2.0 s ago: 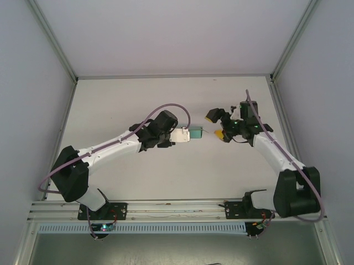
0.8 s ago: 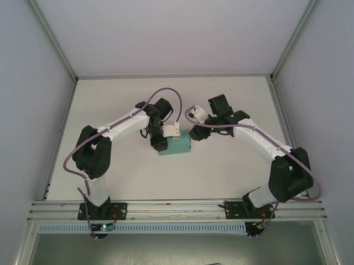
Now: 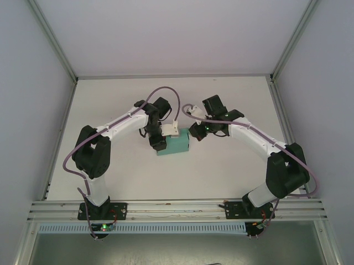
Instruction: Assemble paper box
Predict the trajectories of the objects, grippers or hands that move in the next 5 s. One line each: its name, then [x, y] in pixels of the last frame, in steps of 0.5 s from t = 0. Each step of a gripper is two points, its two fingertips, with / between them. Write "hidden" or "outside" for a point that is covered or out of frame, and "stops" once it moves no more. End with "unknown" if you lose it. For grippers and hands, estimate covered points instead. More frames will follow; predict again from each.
teal paper box: [173, 142] [171, 142] [170, 142] [169, 142] [167, 141] [166, 141] stops
robot's left gripper: [163, 142]/[164, 148] [162, 141]/[164, 148] [161, 141]/[164, 148] [163, 138]/[166, 147] [163, 137]/[166, 145] [162, 132]/[169, 147] [152, 124]/[165, 139] [139, 130]/[151, 138] [148, 134]/[148, 134] stops
robot's right gripper: [189, 131]/[189, 131] [185, 131]/[186, 131] [185, 133]/[185, 132] [182, 133]/[182, 133] [181, 132]/[181, 132] [182, 132]/[183, 132] [180, 132]/[180, 132] stops

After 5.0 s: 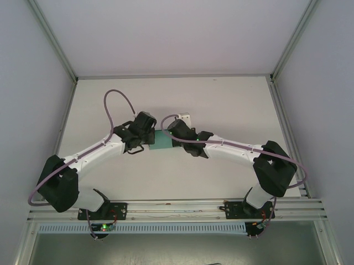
robot's left gripper: [150, 136]/[150, 136] [151, 136]/[151, 136] [152, 134]/[152, 134] [147, 139]/[158, 141] [146, 137]/[162, 138] [144, 138]/[155, 136] [147, 137]/[152, 135] [145, 138]/[150, 135] [140, 138]/[146, 135] [142, 141]/[147, 139] [144, 138]/[148, 136]
robot's right gripper: [178, 133]/[179, 133] [173, 136]/[181, 134] [176, 120]/[187, 119] [177, 122]/[187, 122] [175, 123]/[184, 123] [175, 124]/[183, 125] [176, 126]/[182, 126] [175, 127]/[178, 127] stops

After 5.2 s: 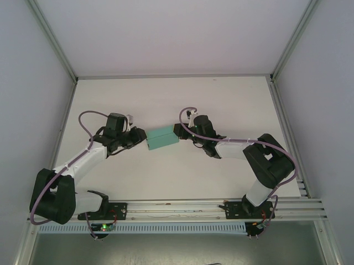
teal paper box: [163, 137] [163, 136] [162, 136] [159, 136] [159, 136] [160, 133] [166, 127] [174, 128] [177, 131] stops
robot's left gripper: [145, 137]/[147, 136] [147, 138]/[147, 138] [142, 135]/[147, 132] [125, 119]/[142, 113] [100, 126]/[118, 117] [100, 131]/[119, 123] [100, 131]/[119, 122] [100, 132]/[119, 124] [100, 131]/[118, 123] [98, 133]/[118, 129] [98, 124]/[117, 121]
robot's right gripper: [174, 126]/[177, 126] [175, 126]/[177, 126] [171, 125]/[179, 124] [164, 124]/[178, 116] [156, 137]/[154, 118] [163, 139]/[159, 125] [166, 130]/[166, 121] [178, 133]/[180, 123] [181, 149]/[183, 130] [220, 122]/[240, 117] [234, 122]/[254, 123]

